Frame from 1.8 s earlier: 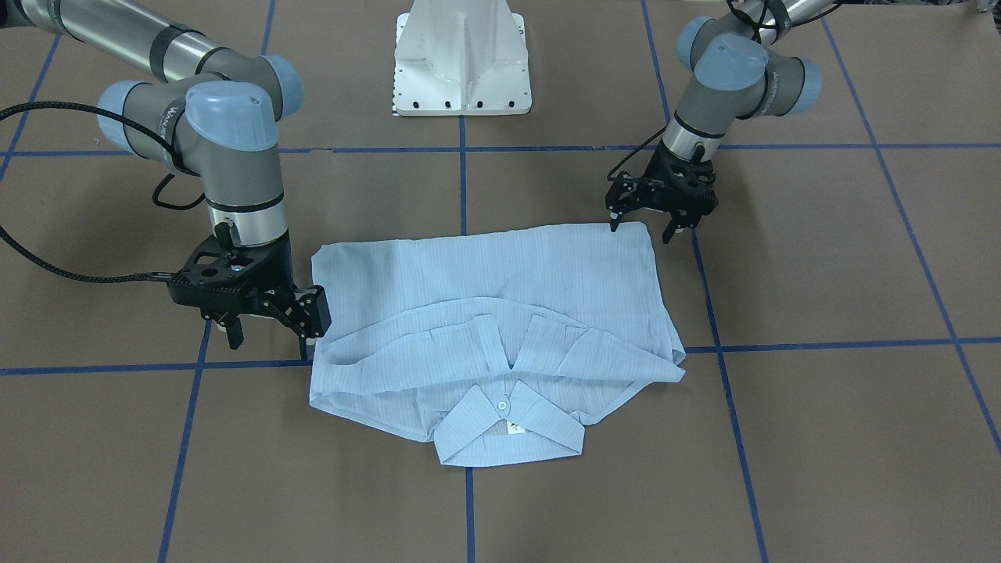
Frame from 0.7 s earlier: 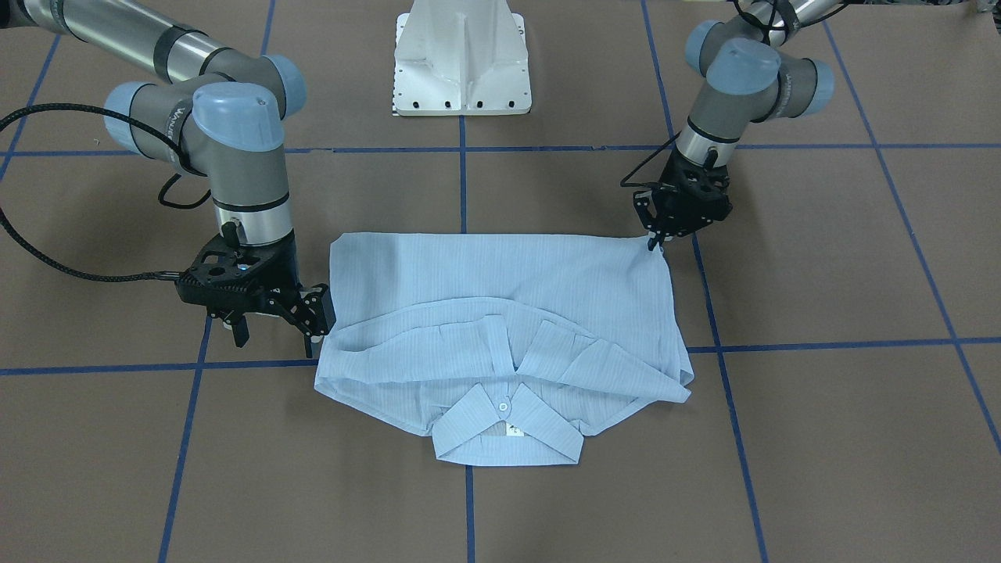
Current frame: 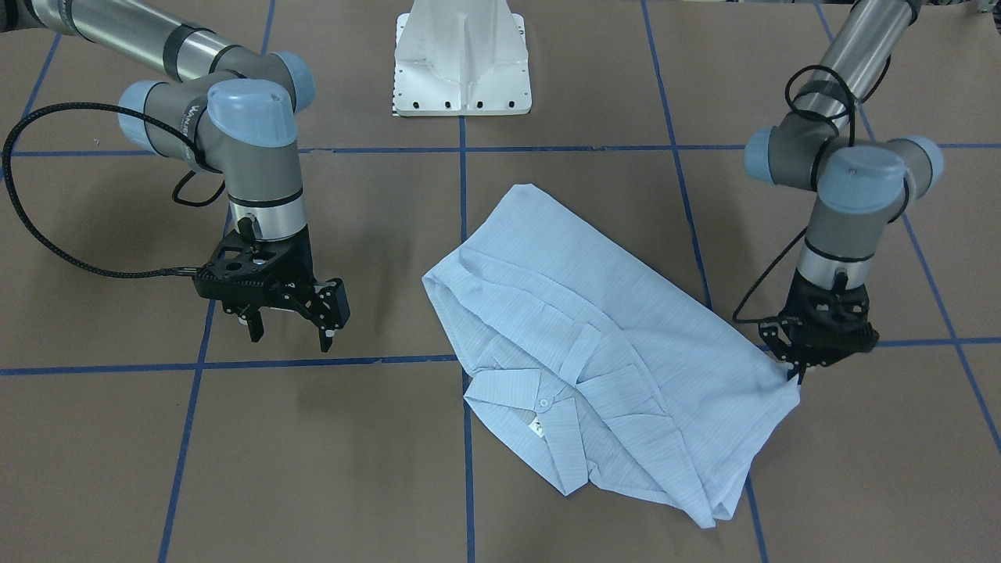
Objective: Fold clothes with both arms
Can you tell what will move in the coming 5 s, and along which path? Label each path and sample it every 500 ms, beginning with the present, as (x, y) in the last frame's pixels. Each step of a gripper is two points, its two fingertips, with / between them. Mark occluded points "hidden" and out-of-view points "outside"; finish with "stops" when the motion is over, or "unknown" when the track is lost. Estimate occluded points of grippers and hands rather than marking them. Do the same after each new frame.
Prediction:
light blue collared shirt: (604, 357) (615, 371) (626, 386) (632, 393) (632, 393) (632, 393) (623, 391) (587, 384) (550, 377) (517, 371) (500, 367)
robot's left gripper: (791, 376)/(790, 376) (808, 477)/(807, 477) (837, 491)/(801, 484) (860, 469)/(786, 452) (860, 466)/(786, 449) (859, 466)/(785, 448) (860, 466)/(786, 448) (861, 465)/(786, 448) (861, 460)/(787, 443) (857, 459)/(784, 440) (851, 456)/(778, 437)
robot's right gripper: (324, 348)/(261, 339) (335, 344)/(272, 336) (393, 350)/(333, 338) (489, 382)/(435, 357) (511, 394)/(465, 370) (505, 395)/(467, 374) (507, 389)/(474, 371) (497, 380)/(493, 379) (449, 347)/(447, 346) (370, 302)/(368, 301) (356, 295)/(329, 285)

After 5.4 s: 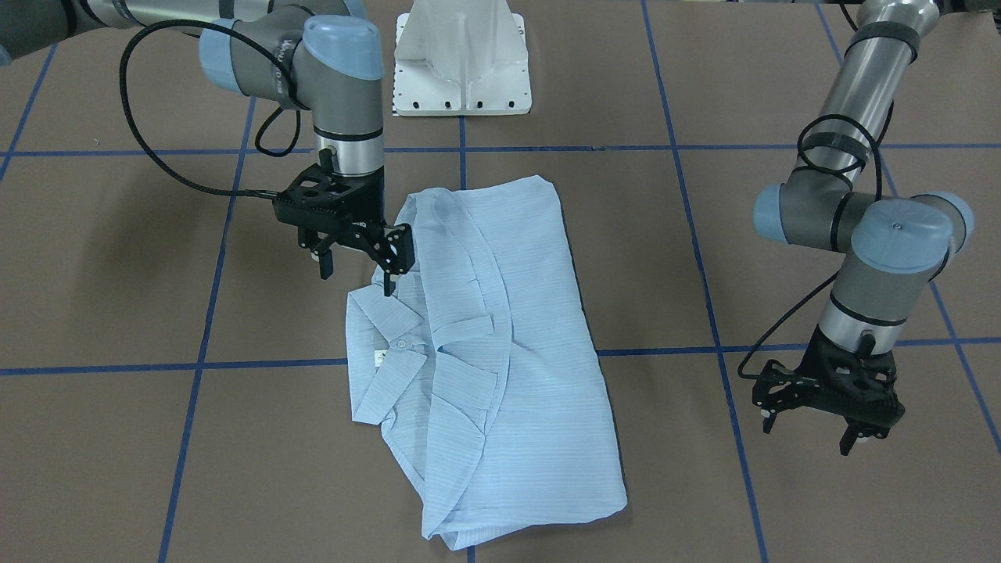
robot's left gripper: (840, 451)/(769, 430) (839, 449)/(768, 428) (839, 449)/(769, 428) (839, 448)/(769, 427) (839, 448)/(769, 427) (839, 448)/(769, 427) (839, 445)/(768, 423) (842, 438)/(771, 417) (843, 435)/(772, 414) (797, 398)/(732, 375) (680, 286)/(627, 264)
robot's right gripper: (386, 294)/(330, 279) (484, 336)/(424, 320) (519, 332)/(462, 321) (522, 335)/(468, 326) (514, 335)/(461, 327) (496, 336)/(445, 329) (452, 345)/(400, 340) (339, 346)/(282, 342) (282, 342)/(218, 342) (322, 294)/(253, 298) (332, 262)/(274, 266)

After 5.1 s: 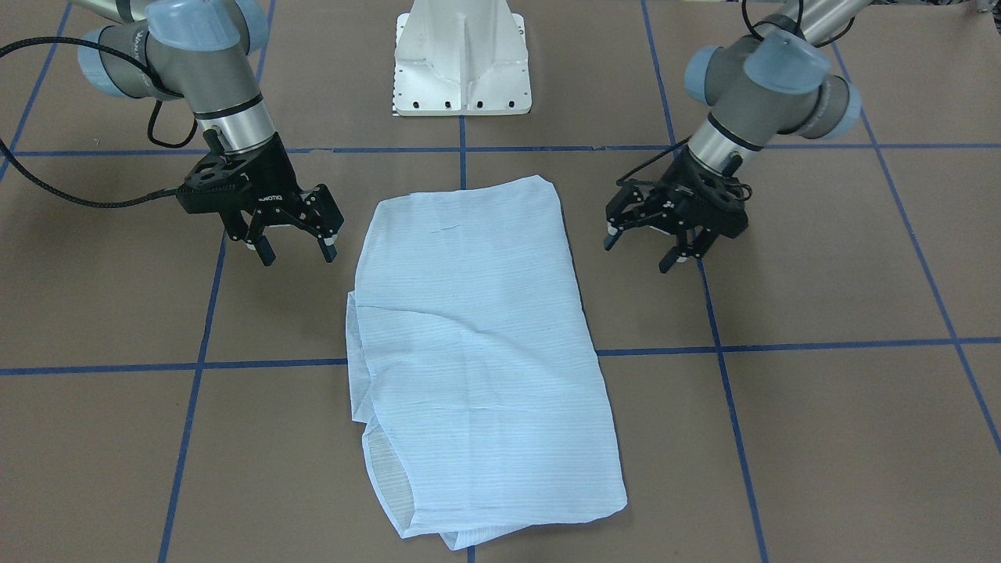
robot's left gripper: (661, 272)/(610, 251) (585, 226)/(543, 215) (567, 218)/(538, 212) (565, 211)/(535, 205) (558, 202)/(529, 195) (557, 200)/(531, 194) (550, 198)/(535, 195) (539, 193)/(538, 193) stops
robot's right gripper: (331, 261)/(274, 264) (328, 258)/(274, 261) (329, 259)/(275, 262) (331, 258)/(276, 261) (333, 257)/(278, 260) (335, 256)/(281, 259) (338, 254)/(284, 258) (367, 243)/(318, 241) (413, 219)/(375, 206) (421, 205)/(386, 185) (431, 211)/(398, 189)

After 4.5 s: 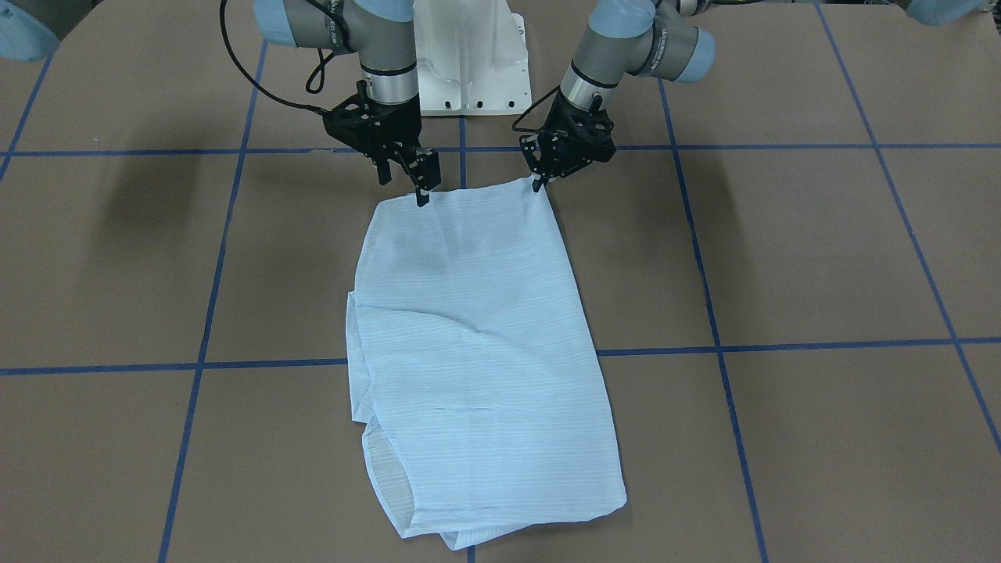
light blue collared shirt: (483, 364) (483, 364) (483, 364) (483, 364) (483, 360) (483, 356) (482, 335) (478, 299) (475, 263) (476, 278) (479, 297)
robot's left gripper: (537, 191)/(536, 191) (536, 190)/(535, 189) (535, 188)/(535, 188) (535, 188)/(535, 188) (535, 187)/(535, 187) (534, 185)/(533, 184) (530, 131)/(529, 130) (539, 63)/(538, 62) (536, 99)/(535, 99) (567, 196)/(566, 196) (584, 304)/(583, 304)
robot's right gripper: (422, 205)/(387, 185) (432, 211)/(398, 190) (439, 213)/(406, 192) (443, 215)/(414, 195) (436, 211)/(430, 207) (435, 208)/(434, 207) (422, 156)/(422, 155) (410, 87)/(410, 87) (439, 130)/(438, 130) (445, 220)/(444, 219) (469, 311)/(468, 311)

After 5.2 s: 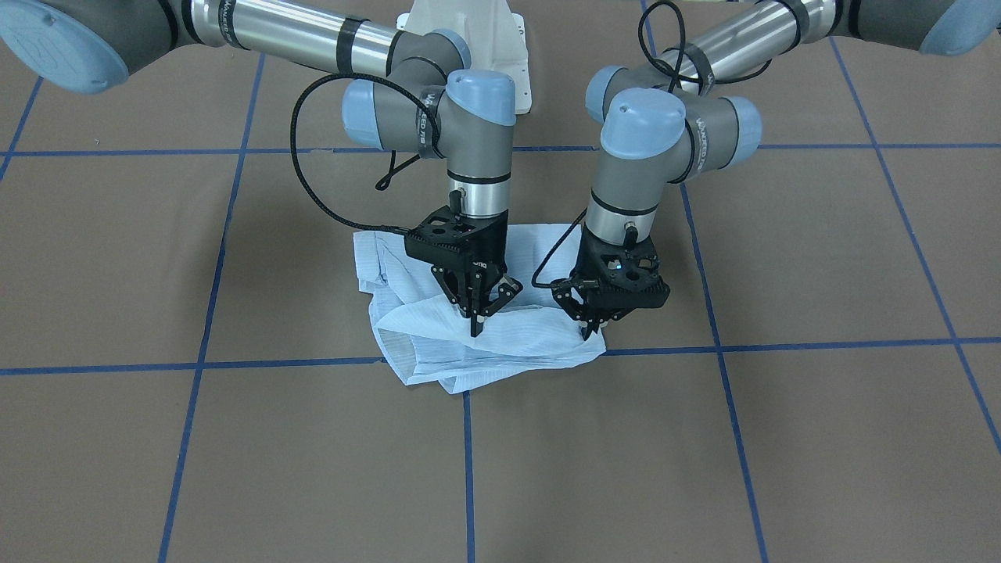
light blue collared shirt: (480, 303) (481, 304) (482, 306) (484, 312) (487, 319) (488, 322) (488, 322) (494, 319) (500, 315) stops
robot's left gripper: (588, 336)/(587, 336) (596, 352)/(595, 352) (617, 352)/(584, 349) (636, 344)/(577, 336) (614, 319)/(557, 310) (598, 297)/(547, 287) (589, 288)/(565, 283) (580, 284)/(578, 284) (590, 271)/(590, 271) (597, 251)/(597, 251) (608, 246)/(581, 239)
robot's right gripper: (474, 333)/(473, 333) (474, 348)/(473, 348) (483, 357)/(461, 350) (465, 347)/(406, 336) (433, 332)/(375, 323) (432, 331)/(374, 322) (432, 331)/(374, 322) (433, 331)/(375, 322) (432, 331)/(374, 323) (432, 332)/(373, 323) (429, 324)/(372, 315)

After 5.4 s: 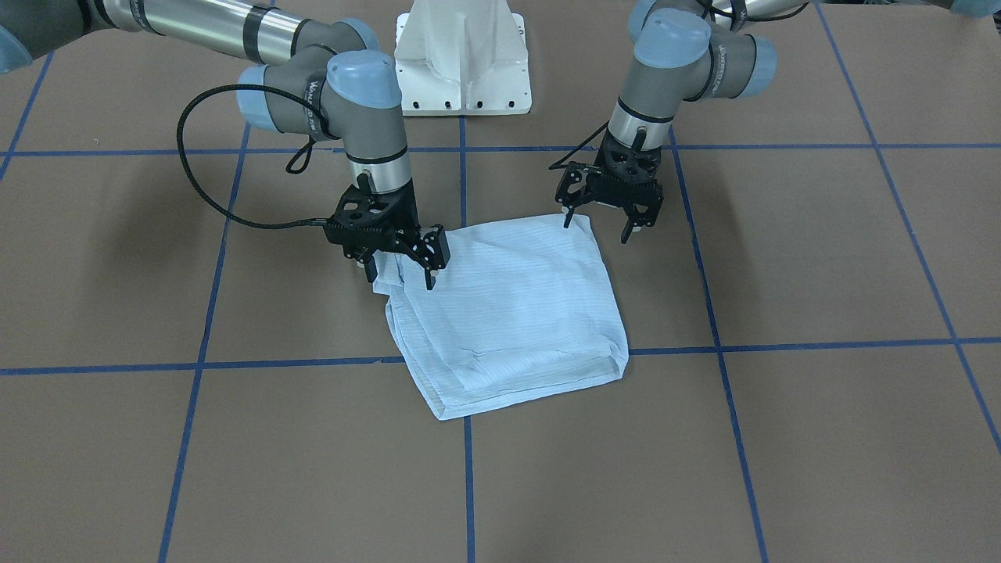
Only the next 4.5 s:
robot's left gripper: (620, 241)/(569, 227) (620, 241)/(567, 226) (619, 240)/(567, 225) (619, 239)/(566, 224) (621, 233)/(569, 217) (714, 232)/(653, 211) (947, 235)/(869, 213) outside outside outside
robot's right gripper: (429, 288)/(376, 282) (430, 239)/(379, 234) (428, 237)/(378, 231) (426, 239)/(374, 235) (373, 247)/(311, 244) (190, 278)/(111, 283) outside outside outside outside

